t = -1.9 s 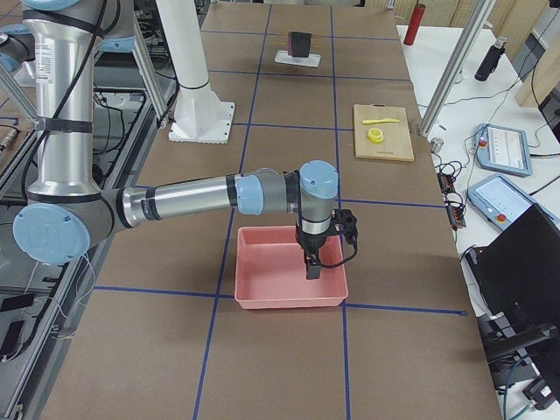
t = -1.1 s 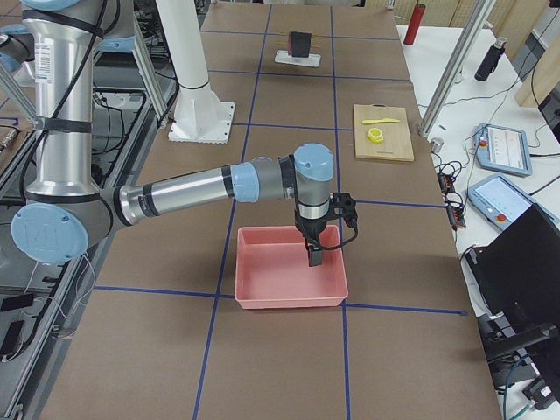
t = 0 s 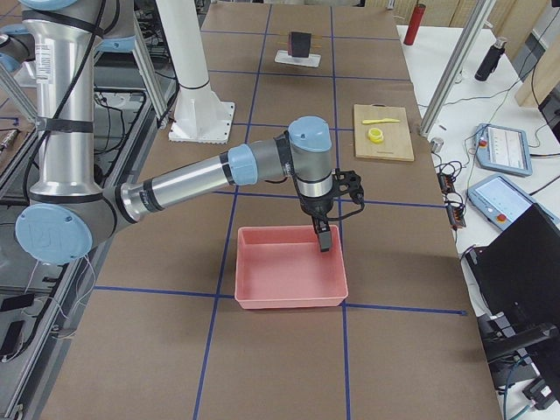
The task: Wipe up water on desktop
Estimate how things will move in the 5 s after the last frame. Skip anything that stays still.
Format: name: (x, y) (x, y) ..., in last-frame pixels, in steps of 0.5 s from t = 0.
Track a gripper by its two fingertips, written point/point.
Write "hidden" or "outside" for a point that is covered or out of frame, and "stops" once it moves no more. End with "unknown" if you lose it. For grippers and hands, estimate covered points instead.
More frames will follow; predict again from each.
dark grey and pink cloth: (299, 45) (299, 45) (299, 45) (299, 45) (299, 45) (299, 45) (299, 44) (300, 44) (310, 39) (320, 34) (330, 34)
robot's left gripper: outside outside outside (325, 1)/(321, 6) (314, 22)/(310, 26) (308, 31)/(304, 35) (306, 36)/(305, 37) (306, 36)/(305, 36) (309, 31)/(309, 31) (323, 20)/(323, 21) (338, 21)/(338, 21)
robot's right gripper: (317, 224)/(325, 249) (317, 227)/(326, 253) (320, 221)/(328, 245) (322, 208)/(328, 231) (323, 206)/(328, 229) (324, 206)/(329, 229) (324, 206)/(329, 229) (324, 206)/(329, 229) (325, 205)/(330, 228) (329, 197)/(336, 220) (335, 168)/(348, 188)

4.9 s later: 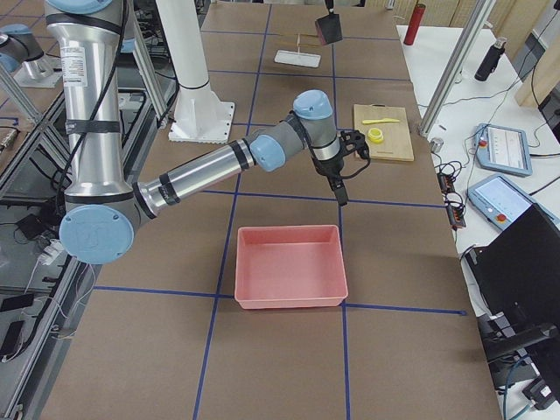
dark grey and pink cloth: (328, 30) (337, 46) (334, 64) (331, 75) (327, 82) (319, 82) (317, 82) (314, 82) (314, 82) (317, 82) (324, 88)
robot's left gripper: (335, 19)/(335, 19) (342, 35)/(342, 35) (338, 55)/(338, 55) (332, 66)/(332, 66) (331, 68)/(331, 68) (324, 68)/(324, 68) (320, 69)/(320, 69) (315, 69)/(316, 68) (315, 69)/(315, 68) (315, 69)/(319, 66) (319, 63)/(326, 60)
robot's right gripper: (335, 177)/(346, 198) (331, 140)/(347, 156) (327, 111)/(344, 121) (316, 101)/(332, 107) (304, 98)/(319, 104) (303, 97)/(316, 101) (305, 97)/(316, 101) (308, 98)/(315, 100) (312, 99)/(313, 99) (317, 98)/(318, 98) (325, 97)/(326, 97)

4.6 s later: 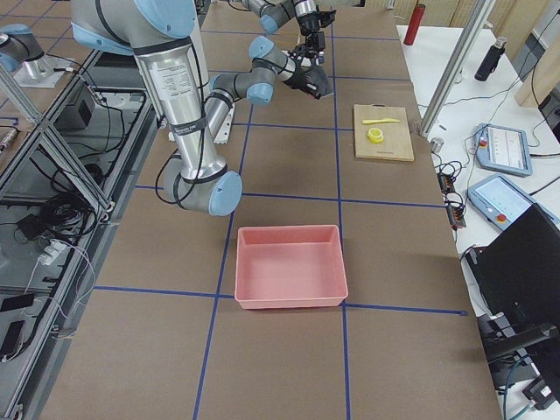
dark grey and pink cloth: (318, 82) (326, 89) (334, 95) (337, 106) (337, 122) (336, 137) (313, 150) (298, 167) (297, 162) (301, 149) (304, 136)
robot's left gripper: (316, 68)/(322, 65) (321, 61)/(327, 59) (330, 42)/(329, 47) (335, 12)/(331, 20) outside outside stops
robot's right gripper: (318, 97)/(319, 98) (326, 97)/(327, 98) (332, 106)/(333, 107) (335, 122)/(336, 123) (331, 138)/(332, 139) (322, 149)/(322, 149) (301, 158)/(301, 159) (286, 176)/(287, 176) (288, 183)/(289, 183) (294, 167)/(294, 168) (295, 143)/(296, 144)

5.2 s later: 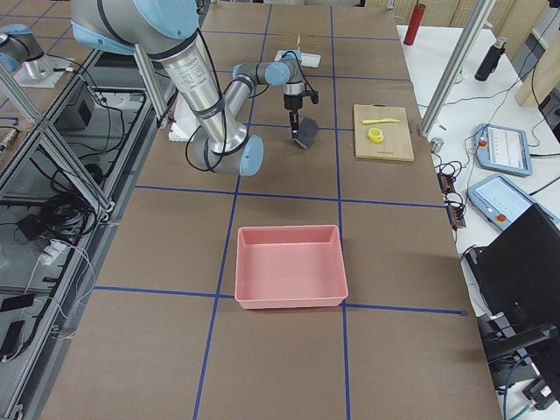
dark grey and pink cloth: (305, 132) (299, 150) (293, 169) (287, 187) (294, 160) (300, 140) (296, 152) (284, 181) (285, 167) (293, 147) (303, 125)
robot's right gripper: (295, 139)/(295, 139) (289, 147)/(289, 148) (284, 177)/(284, 178) (277, 192)/(277, 193) (285, 168)/(286, 169) (292, 139)/(292, 139) (284, 156)/(284, 156) (274, 186)/(275, 186) (275, 173)/(275, 174) (283, 148)/(283, 148) (288, 114)/(288, 114)

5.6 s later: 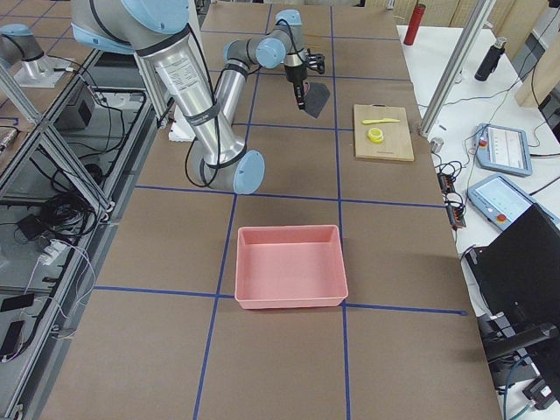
dark grey and pink cloth: (314, 99) (311, 152) (307, 205) (269, 247) (266, 266) (266, 274) stops
robot's right gripper: (301, 108)/(301, 109) (318, 151)/(318, 151) (293, 219)/(293, 220) (251, 262)/(252, 263) (256, 250)/(262, 266) (263, 245)/(270, 271) (270, 257)/(276, 285) (270, 257)/(275, 286) (276, 254)/(278, 283) stops

